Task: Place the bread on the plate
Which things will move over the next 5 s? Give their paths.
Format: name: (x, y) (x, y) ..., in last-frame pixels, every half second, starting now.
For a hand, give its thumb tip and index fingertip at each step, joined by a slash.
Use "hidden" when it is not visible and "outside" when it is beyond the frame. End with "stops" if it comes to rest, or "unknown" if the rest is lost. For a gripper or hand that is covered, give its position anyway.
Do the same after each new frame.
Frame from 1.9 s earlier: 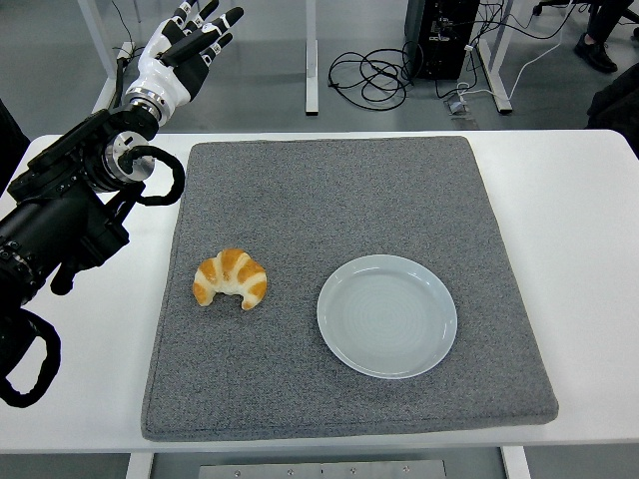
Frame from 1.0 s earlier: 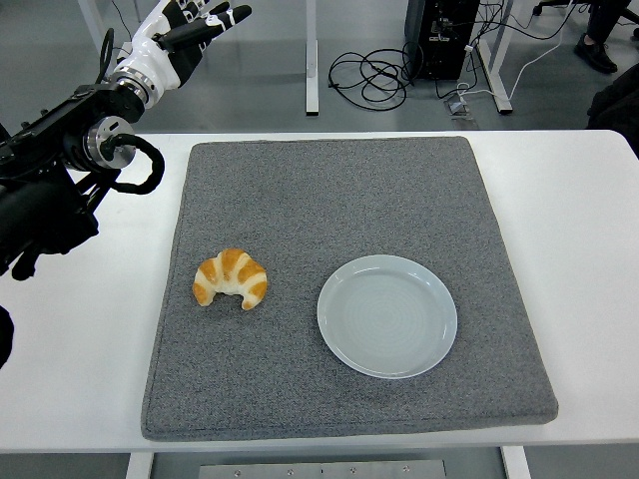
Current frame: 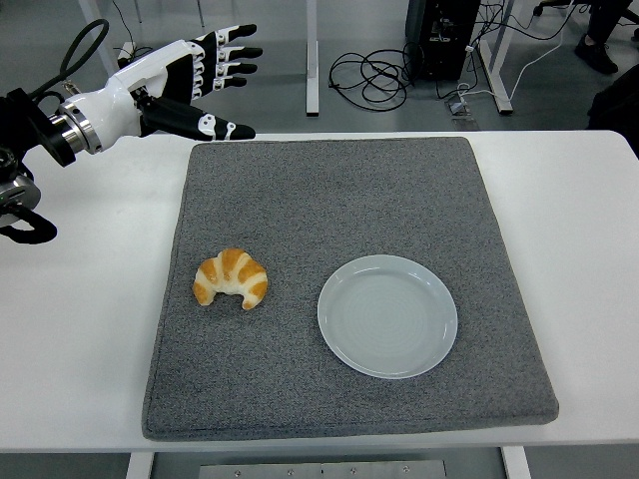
croissant bread: (231, 276) (231, 276) (231, 276) (231, 276) (231, 276) (231, 276) (233, 273) (234, 274) (233, 268) (227, 193) (209, 95)
white and black robot hand: (253, 134)/(255, 28) (244, 237)/(280, 134) (223, 288)/(268, 201) (229, 296)/(269, 209) (223, 301)/(265, 218) (227, 302)/(267, 221) (232, 296)/(268, 215) (233, 297)/(268, 228) (235, 288)/(260, 253) (230, 214)/(256, 178) (213, 120)/(241, 79)

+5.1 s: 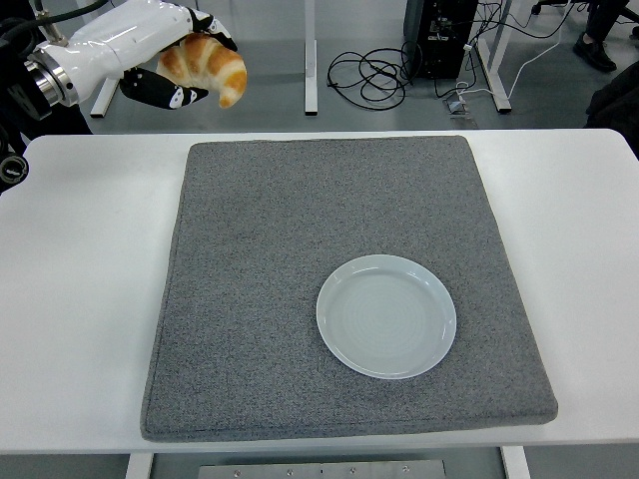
croissant bread: (203, 66) (207, 64) (287, 85) (440, 176) (445, 234) (432, 268) (418, 294) (402, 315) (395, 320) (384, 309) (381, 305)
white and black robot hand: (207, 93)/(236, 49) (211, 91)/(241, 47) (289, 111)/(319, 69) (433, 194)/(476, 163) (436, 246)/(481, 224) (421, 277)/(467, 260) (407, 302)/(451, 286) (392, 323)/(434, 309) (385, 328)/(425, 314) (374, 321)/(437, 284) (351, 317)/(430, 268)

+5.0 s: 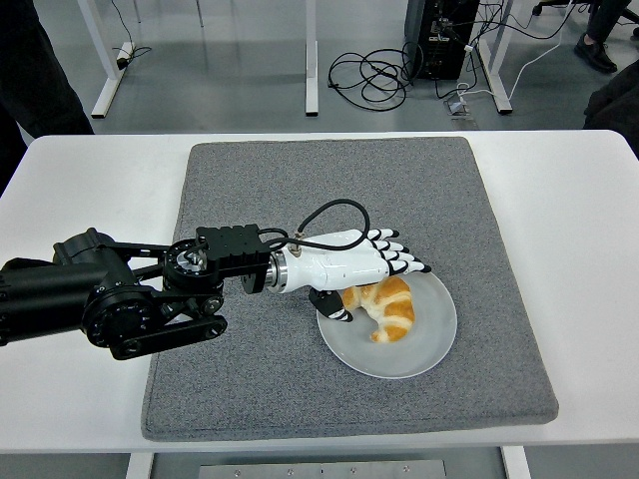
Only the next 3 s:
white and black robot hand: (351, 318)/(429, 269) (350, 291)/(436, 235) (379, 204)/(475, 129) (365, 145)/(432, 39) (301, 69)/(303, 0) (238, 22)/(192, 4) (241, 24)/(197, 9)

